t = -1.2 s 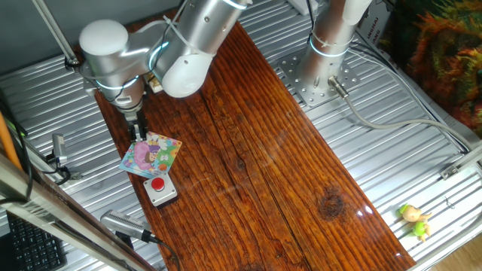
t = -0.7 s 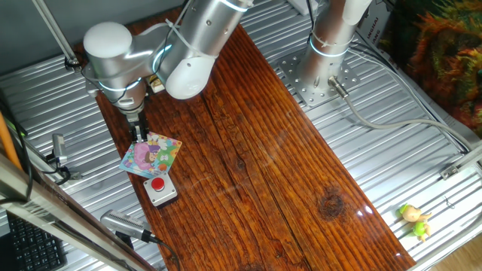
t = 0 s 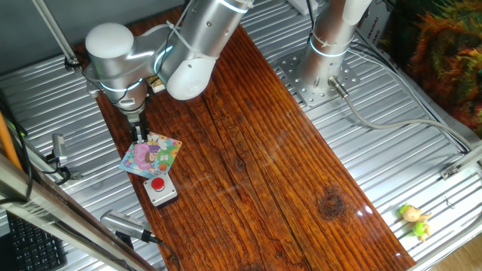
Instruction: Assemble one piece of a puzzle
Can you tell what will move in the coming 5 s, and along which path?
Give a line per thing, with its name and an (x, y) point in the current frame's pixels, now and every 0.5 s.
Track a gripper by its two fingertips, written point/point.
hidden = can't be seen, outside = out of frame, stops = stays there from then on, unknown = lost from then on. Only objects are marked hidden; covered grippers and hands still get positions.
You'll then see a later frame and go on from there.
gripper: (145, 142)/(145, 142) (145, 141)/(145, 141) (145, 141)/(145, 141) (145, 140)/(145, 140) (145, 139)/(145, 139) (144, 139)/(144, 139) (143, 138)/(143, 138) (142, 138)/(142, 138) (141, 134)/(141, 134) (137, 132)/(137, 132) (136, 130)/(136, 130)

